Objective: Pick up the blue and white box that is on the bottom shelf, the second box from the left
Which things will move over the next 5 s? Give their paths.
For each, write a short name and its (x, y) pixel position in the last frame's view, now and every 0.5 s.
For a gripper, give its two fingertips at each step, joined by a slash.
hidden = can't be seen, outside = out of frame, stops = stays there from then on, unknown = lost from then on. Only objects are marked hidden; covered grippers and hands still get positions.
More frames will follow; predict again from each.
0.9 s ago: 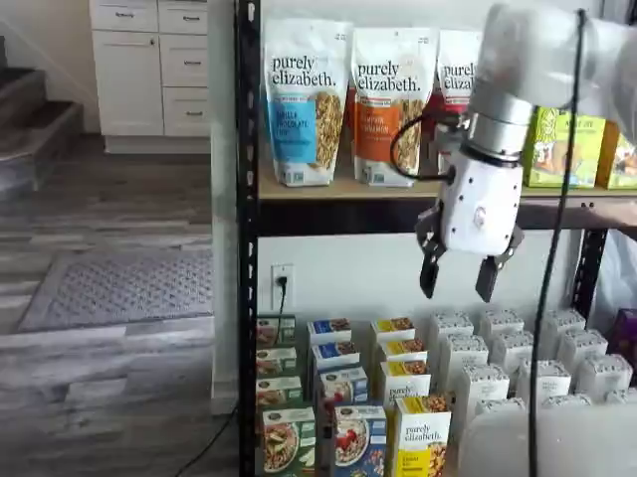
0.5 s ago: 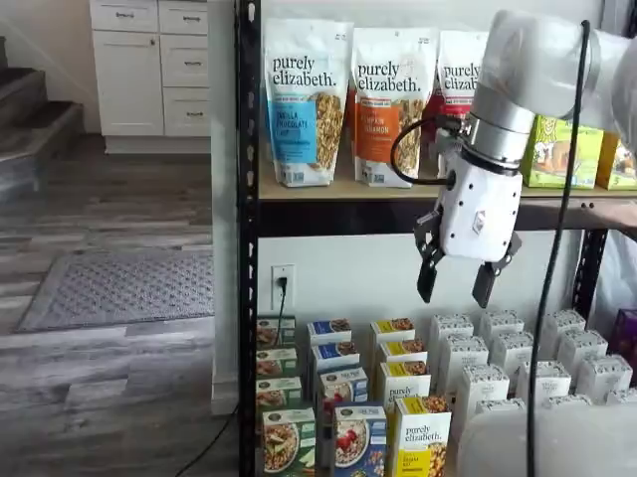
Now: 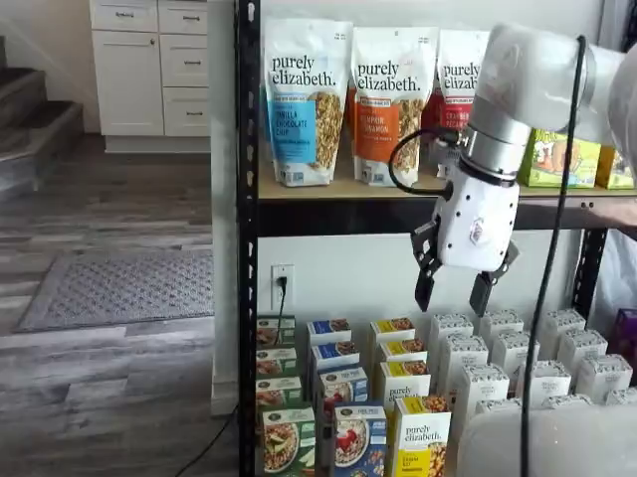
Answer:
white gripper with black fingers: (423, 311)/(480, 316) (415, 329)/(471, 334) (405, 355)/(459, 359) (397, 381)/(449, 383) (396, 401)/(447, 400) (393, 416)/(444, 414) (385, 427)/(435, 424) (377, 438)/(426, 435) (371, 446)/(419, 442) (369, 449)/(416, 446) (367, 452)/(413, 449)

